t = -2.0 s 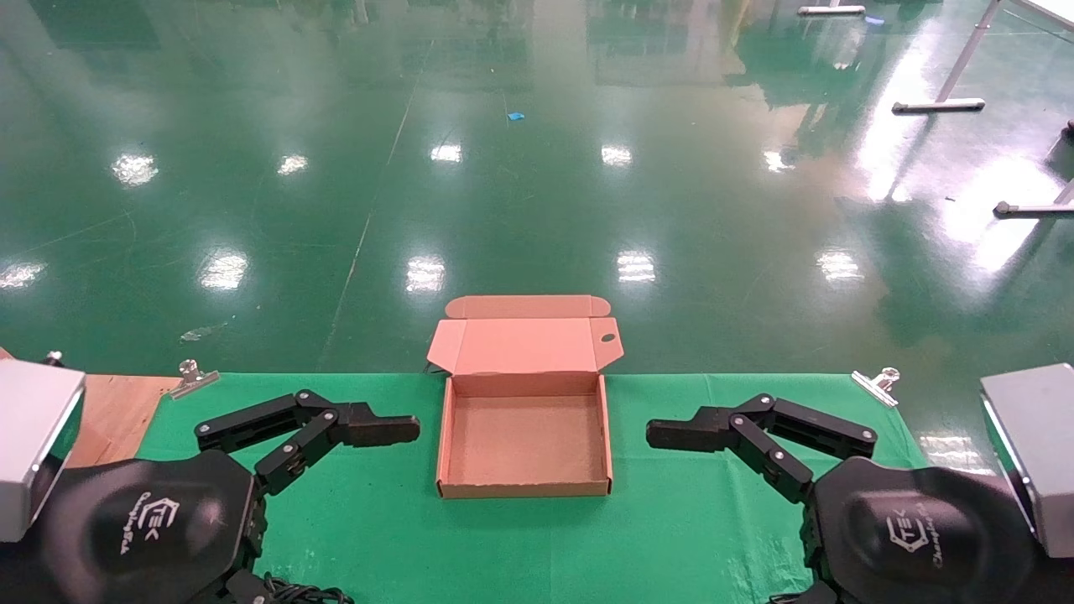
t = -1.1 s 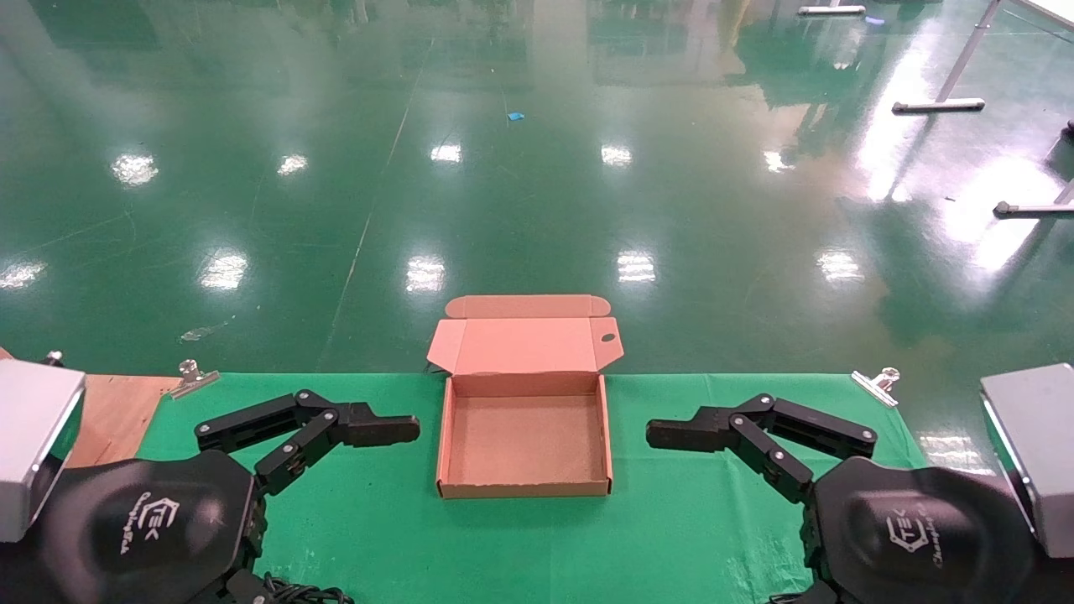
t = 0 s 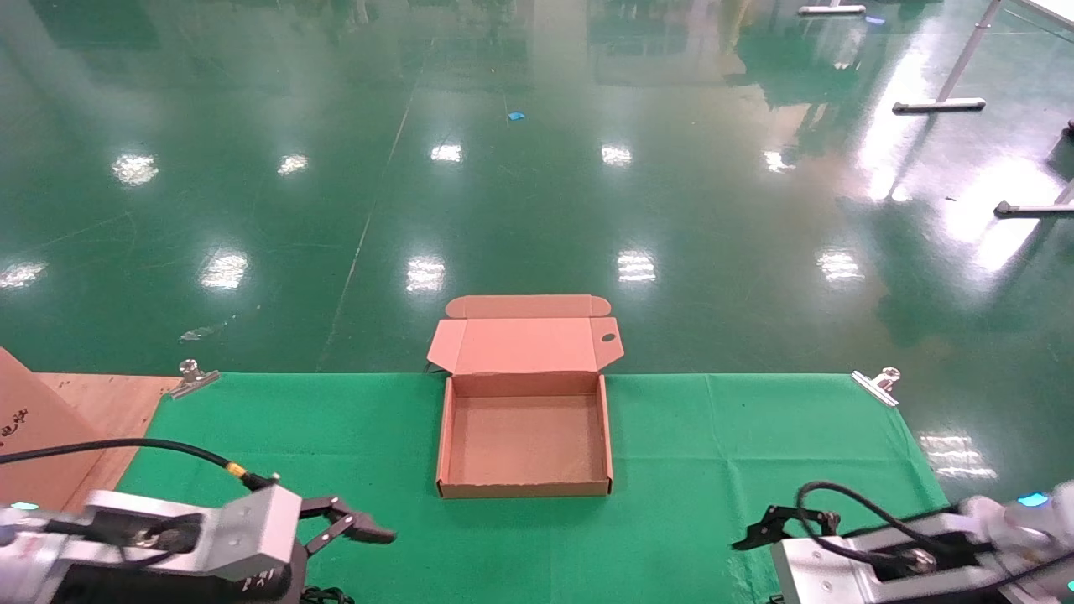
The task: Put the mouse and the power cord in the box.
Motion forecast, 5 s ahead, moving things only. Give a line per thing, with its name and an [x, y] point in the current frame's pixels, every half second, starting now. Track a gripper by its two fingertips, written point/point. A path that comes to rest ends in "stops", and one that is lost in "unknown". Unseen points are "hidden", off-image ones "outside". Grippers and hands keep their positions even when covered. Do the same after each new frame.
black bundled power cord: [302, 601] [302, 601] [302, 601] [302, 601] [302, 601] [302, 601] [320, 569] [366, 491] [412, 413] [463, 356] [485, 337]
black wired mouse: [789, 602] [789, 602] [789, 602] [789, 602] [789, 602] [785, 602] [763, 569] [719, 487] [675, 404] [660, 362] [638, 361]
robot's left gripper: outside/[381, 539] outside/[312, 549] outside/[307, 562] outside/[305, 563] outside/[300, 575] outside/[294, 591] [283, 597]/[287, 583] [303, 514]/[307, 500] [378, 417]/[382, 404] [437, 361]/[441, 347] [457, 325]/[460, 312]
robot's right gripper: outside/[731, 569] outside/[782, 551] outside/[794, 557] outside/[798, 568] outside/[794, 578] outside/[801, 598] [807, 600]/[803, 593] [780, 522]/[777, 517] [710, 406]/[708, 401] [645, 337]/[643, 331] [626, 330]/[624, 324]

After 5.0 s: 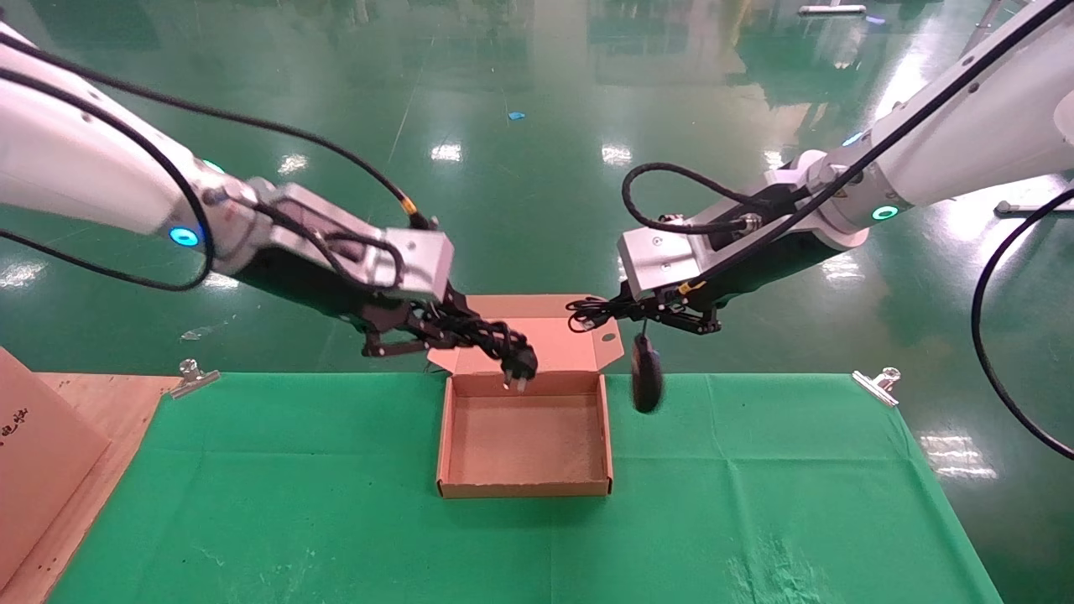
black bundled power cord: [485, 337] [503, 300] [531, 382] [542, 420] [535, 435] [530, 440] stops
black wired mouse: [638, 361] [618, 376] [651, 399] [680, 408] [677, 410] [626, 413] [557, 417] [488, 421] [481, 435] [518, 455] [534, 462]
robot's left gripper: [457, 325]/[460, 312] [492, 299]/[492, 288] [519, 379]/[519, 368] [527, 419]/[526, 408] [531, 420]/[529, 403] [509, 406]/[500, 366] [387, 434]/[369, 370] [351, 456]/[330, 386] stops
robot's right gripper: [626, 330]/[624, 324] [643, 361]/[641, 355] [675, 389]/[673, 383] [682, 388]/[681, 383] [660, 382]/[659, 376] [601, 366]/[600, 360] [490, 359]/[488, 353] [476, 398]/[474, 393] [530, 406]/[528, 402] [553, 436]/[551, 431] [554, 442]/[551, 431]

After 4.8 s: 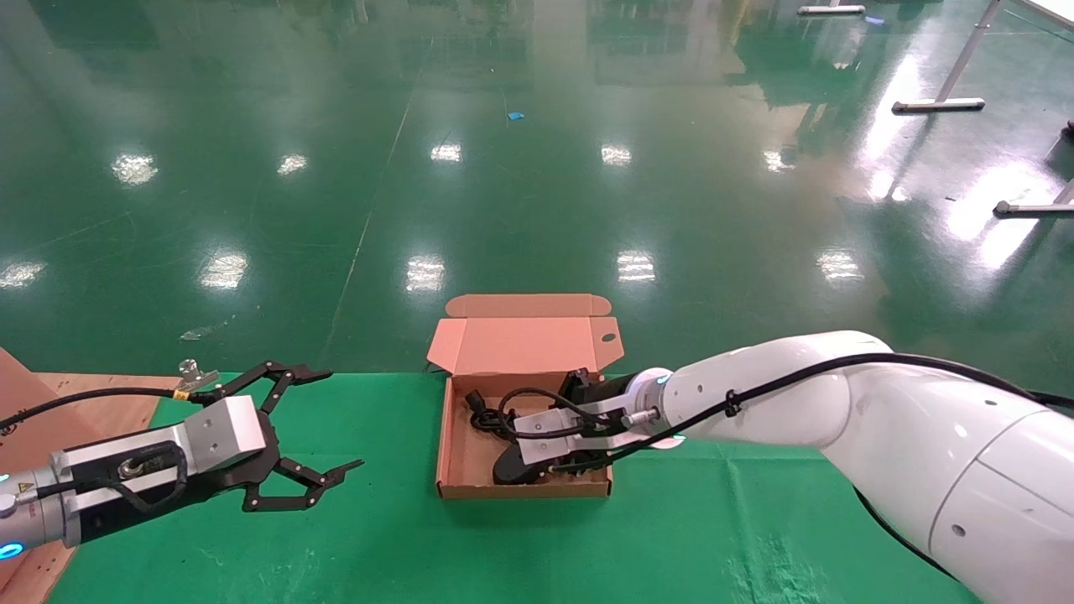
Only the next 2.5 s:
robot's left gripper: [350, 456]/[329, 386] [352, 456]/[331, 386] [376, 451]/[352, 376] [402, 455]/[377, 370] [413, 486]/[394, 382] [405, 564]/[401, 426]
robot's right gripper: [553, 440]/[551, 433] [554, 451]/[548, 429] [533, 518]/[532, 465] [511, 552]/[526, 476] [536, 553]/[557, 460] [624, 602]/[631, 464]

